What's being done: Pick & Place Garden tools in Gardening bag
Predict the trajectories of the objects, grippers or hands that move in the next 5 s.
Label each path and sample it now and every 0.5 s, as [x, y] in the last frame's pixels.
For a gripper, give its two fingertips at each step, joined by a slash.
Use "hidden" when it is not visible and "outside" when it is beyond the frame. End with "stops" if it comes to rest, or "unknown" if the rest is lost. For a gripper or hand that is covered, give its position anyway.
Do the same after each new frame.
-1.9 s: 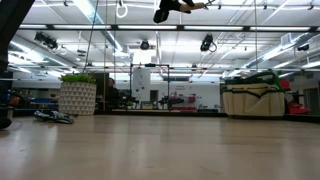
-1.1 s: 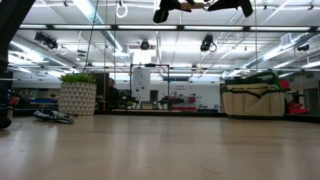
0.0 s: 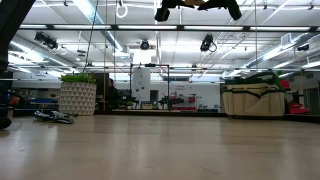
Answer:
wooden-handled hand rake: [201, 3] [201, 3] [200, 3] [200, 3] [200, 3] [203, 1] [203, 1] [202, 2] [202, 3] [225, 1] [243, 1]
robot's left gripper: [194, 7]/[197, 1] [194, 7]/[197, 0] [194, 7]/outside [191, 14]/outside [189, 11]/outside outside outside outside outside outside outside
robot's right gripper: [198, 9]/[196, 2] [198, 9]/[197, 4] [198, 8]/[197, 4] [198, 8]/[197, 4] [198, 8]/[197, 4] [200, 3]/outside [198, 1]/outside [196, 2]/[195, 0] outside outside outside

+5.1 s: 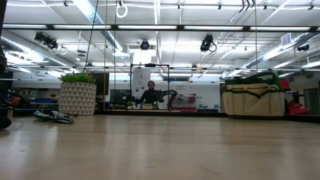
wooden-handled hand rake: [246, 1] [254, 2] [251, 13] [249, 24] [246, 33] [242, 37] [235, 48] [235, 54] [235, 59] [237, 64] [238, 67]
robot's right gripper: outside outside [247, 3]/[247, 5] [243, 26]/[243, 27] [240, 32]/[241, 33] [237, 35]/[239, 36] [230, 46]/[232, 46] [230, 55]/[232, 55] [232, 56]/[234, 56] [233, 60]/[235, 60] [233, 65]/[235, 66]

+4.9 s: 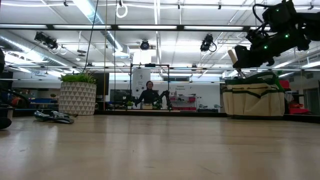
wooden-handled hand rake: [238, 67] [238, 67] [238, 67] [238, 67] [238, 76] hidden hidden hidden hidden hidden hidden
robot's right gripper: [233, 66]/[235, 66] [233, 65]/[235, 65] [232, 65]/[235, 65] [232, 65]/[235, 66] [233, 67]/[236, 68] [231, 67]/[238, 68] [225, 54]/[230, 57] [221, 43]/[225, 46] [217, 34]/[218, 38] [218, 22]/[217, 28] [213, 21]/[211, 30]

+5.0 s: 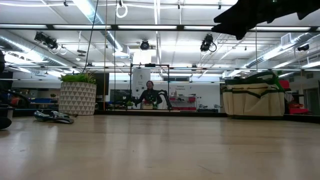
robot's left gripper: outside [118, 10]/outside [103, 27]/[95, 16] [90, 40]/[80, 30] [67, 54]/[52, 46] [38, 80]/[19, 75] [45, 96]/[26, 95] [45, 107]/[26, 109] [43, 109]/[23, 111] [50, 108]/[32, 110] [57, 109]/[42, 111]

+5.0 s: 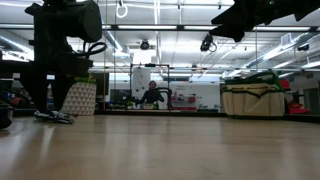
pruning shears with wrist strap: [54, 117] [54, 117] [54, 117] [54, 117] [54, 117] [54, 117] [53, 117] [53, 118] [68, 107] [119, 66] [155, 24]
robot's left gripper: [57, 109]/[42, 111] [65, 108]/[52, 110] [68, 110]/[54, 111] [65, 110]/[49, 110] [61, 113]/[45, 114] [59, 117]/[42, 118] [54, 118]/[48, 118] [53, 118]/[48, 118] [68, 109]/[63, 109] [114, 74]/[111, 74] [151, 36]/[150, 36]
robot's right gripper: [211, 23]/[209, 33] [211, 23]/[209, 33] [211, 23]/[209, 33] [211, 23]/[209, 33] [210, 24]/[209, 34] [210, 25]/[209, 34] [210, 26]/[209, 35] [210, 26]/[209, 35] [210, 25]/[209, 34] [210, 9]/[209, 20] outside

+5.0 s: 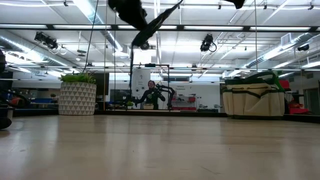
pruning shears with wrist strap: [155, 24] [165, 6] [172, 4] [179, 3] [188, 1] [190, 1] [192, 0] stops
robot's left gripper: [151, 36]/[150, 36] [165, 14]/[166, 13] [170, 6]/[171, 3] [177, 4]/[178, 1] [191, 6]/[192, 3] [192, 6]/[193, 3] outside outside outside stops

